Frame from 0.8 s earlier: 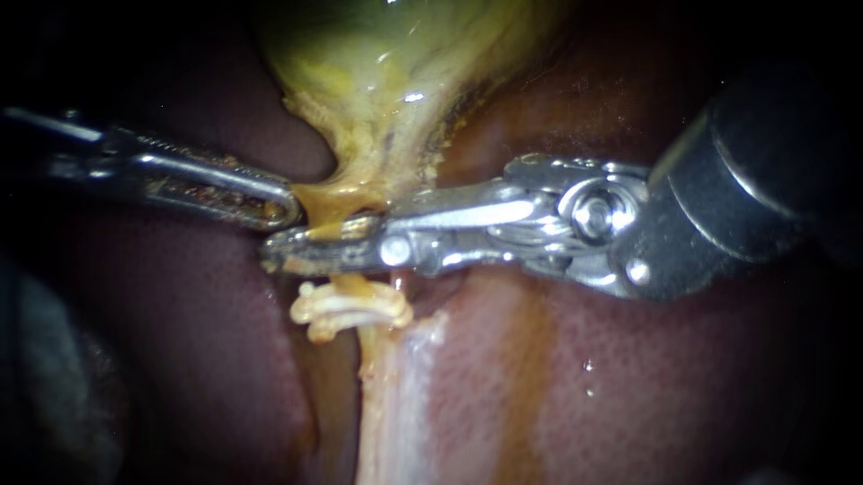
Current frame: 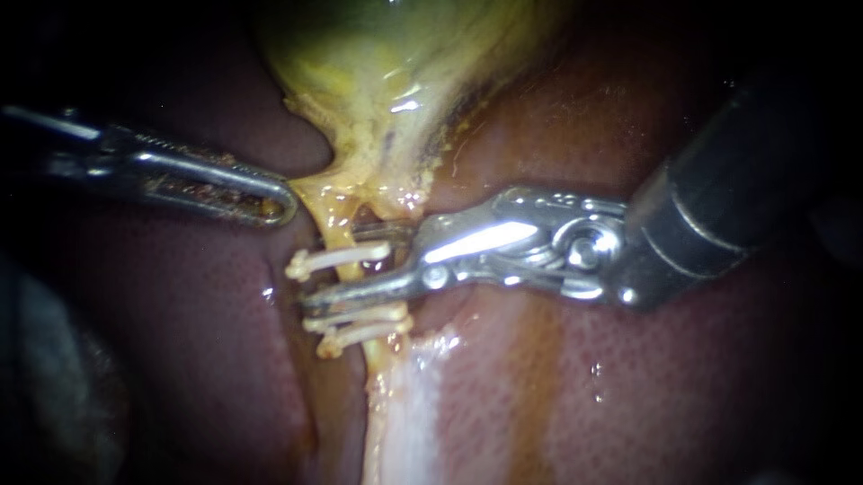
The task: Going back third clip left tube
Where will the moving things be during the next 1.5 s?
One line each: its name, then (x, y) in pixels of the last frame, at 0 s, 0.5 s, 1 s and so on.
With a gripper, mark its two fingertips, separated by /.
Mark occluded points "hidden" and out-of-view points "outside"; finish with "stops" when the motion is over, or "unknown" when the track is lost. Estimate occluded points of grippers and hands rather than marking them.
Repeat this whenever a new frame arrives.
white surgical clip: (337, 259) (334, 259) (335, 260) (353, 270)
left gripper: (295, 193)/(293, 213) (293, 193)/(290, 213) (295, 195)/(292, 215) (324, 204)/(320, 224)
right gripper: (330, 232)/(301, 304) (424, 242)/(411, 327) (498, 243)/(497, 332) (525, 240)/(526, 330)

